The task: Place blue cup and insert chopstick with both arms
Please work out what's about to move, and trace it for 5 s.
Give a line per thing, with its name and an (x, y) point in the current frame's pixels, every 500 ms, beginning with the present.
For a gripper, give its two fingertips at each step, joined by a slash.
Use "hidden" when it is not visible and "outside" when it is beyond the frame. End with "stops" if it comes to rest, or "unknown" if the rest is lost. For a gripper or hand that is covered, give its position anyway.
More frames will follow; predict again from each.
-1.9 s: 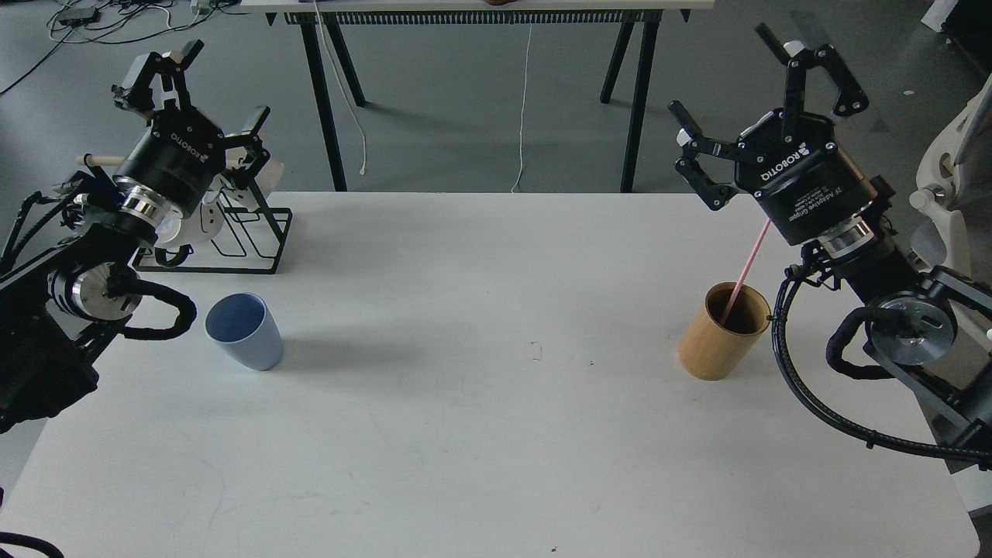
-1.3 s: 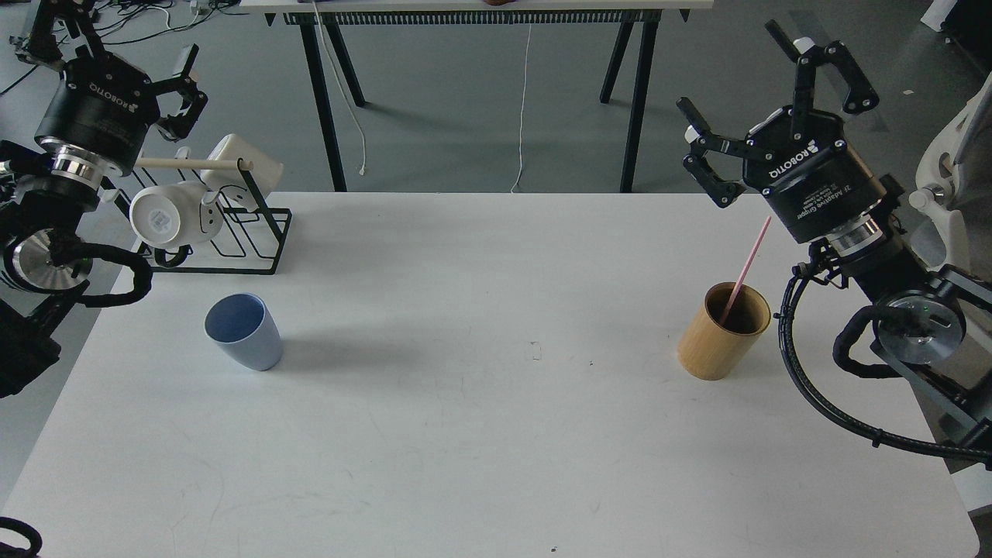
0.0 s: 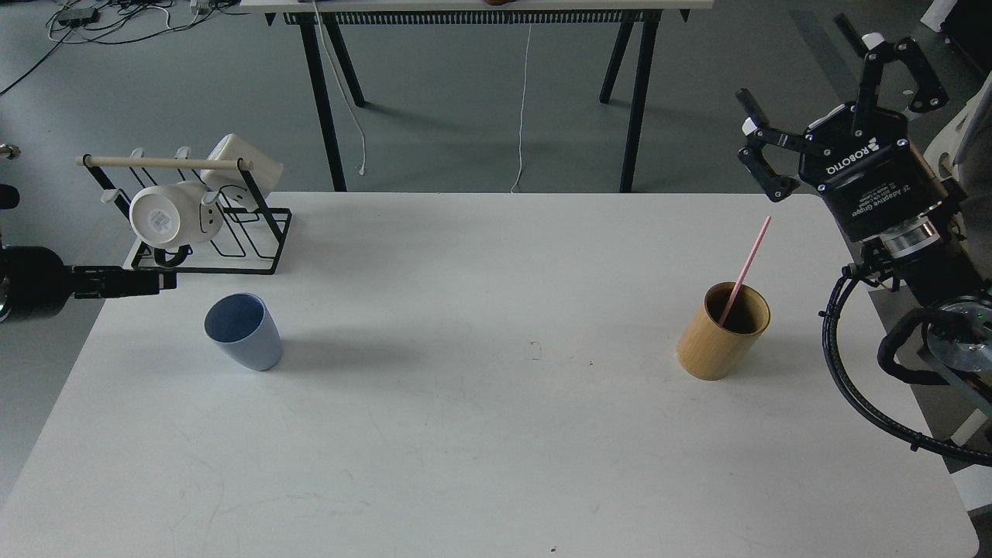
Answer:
blue cup: (245, 332) (245, 332) (245, 332) (263, 317) (281, 303) (413, 282) (490, 288) (493, 282) (506, 297) (506, 317) (505, 325)
robot's left gripper: (165, 281)/(108, 279) (223, 301)/(172, 299) (228, 323)/(186, 322) (212, 323)/(210, 323) (234, 306)/(234, 306) (389, 266)/(388, 266) (467, 260)/(466, 260) (489, 263)/(488, 262) (490, 278)/(489, 277) (487, 294)/(483, 291) (490, 301)/(484, 296)
robot's right gripper: (840, 18)/(749, 85) (847, 33)/(757, 98) (847, 36)/(757, 100) (846, 40)/(757, 103) (846, 49)/(758, 111) (907, 8)/(804, 70) (933, 0)/(827, 63) (939, 15)/(836, 76) (939, 22)/(838, 82) (938, 36)/(840, 93) (938, 35)/(839, 92)

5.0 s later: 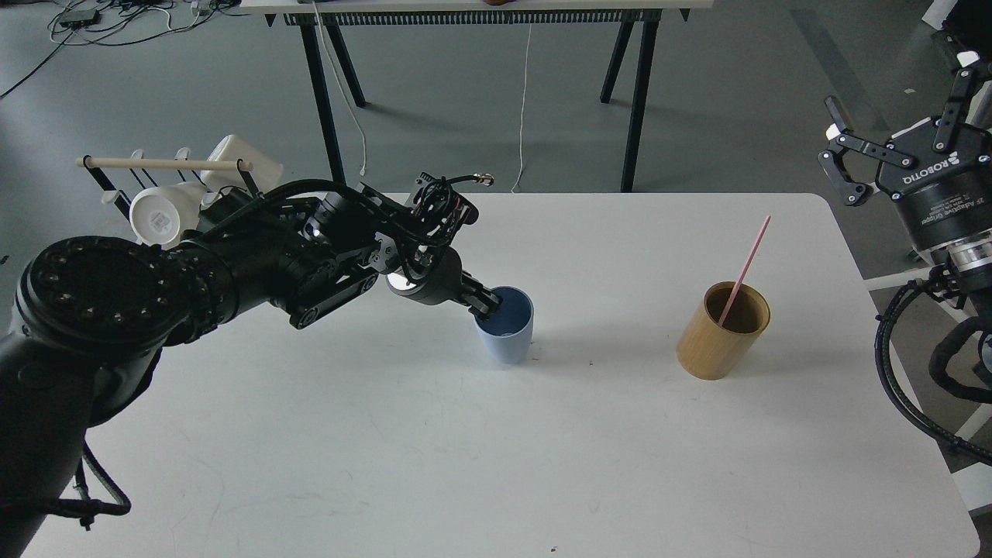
pink chopstick: (736, 288) (736, 288) (736, 288) (736, 288) (736, 288) (736, 288) (732, 288) (733, 282) (802, 210) (792, 128) (561, 167)
robot's left gripper: (490, 301)/(484, 296) (509, 308)/(477, 283) (595, 209)/(553, 221) (464, 44)/(481, 106) (434, 45)/(463, 108) (427, 60)/(457, 121) (422, 60)/(452, 121) (402, 56)/(437, 117) (403, 61)/(437, 121) (378, 68)/(414, 127) (296, 129)/(337, 181)
robot's right gripper: (938, 35)/(839, 92) (939, 34)/(840, 92) outside (971, 74)/outside (826, 206)/(864, 218) (743, 237)/(770, 245) (726, 250)/(737, 253) (733, 248)/(737, 249) (802, 198)/(803, 198) (806, 78)/(807, 79) (550, 119)/(552, 119)

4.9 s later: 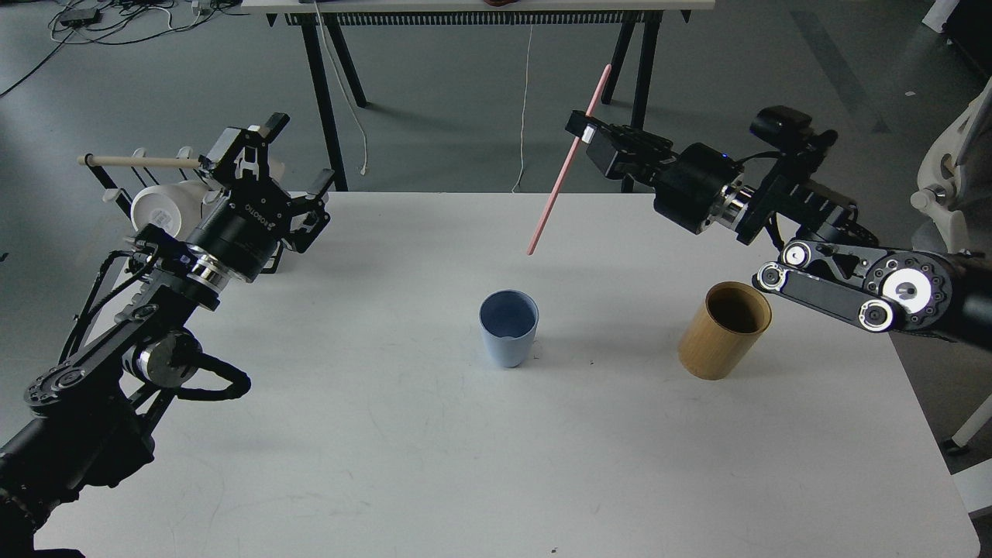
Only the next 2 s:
pink chopstick: (569, 160) (523, 203) (508, 240) (494, 276) (487, 296)
robot's left gripper: (302, 125)/(342, 177) (295, 135)/(336, 187) (293, 137)/(334, 189) (294, 137)/(335, 189) (280, 114)/(326, 167)
robot's right gripper: (581, 113)/(582, 113) (517, 160)/(519, 159) (496, 207)/(505, 202) (493, 200)/(534, 183) (675, 31)/(672, 83)

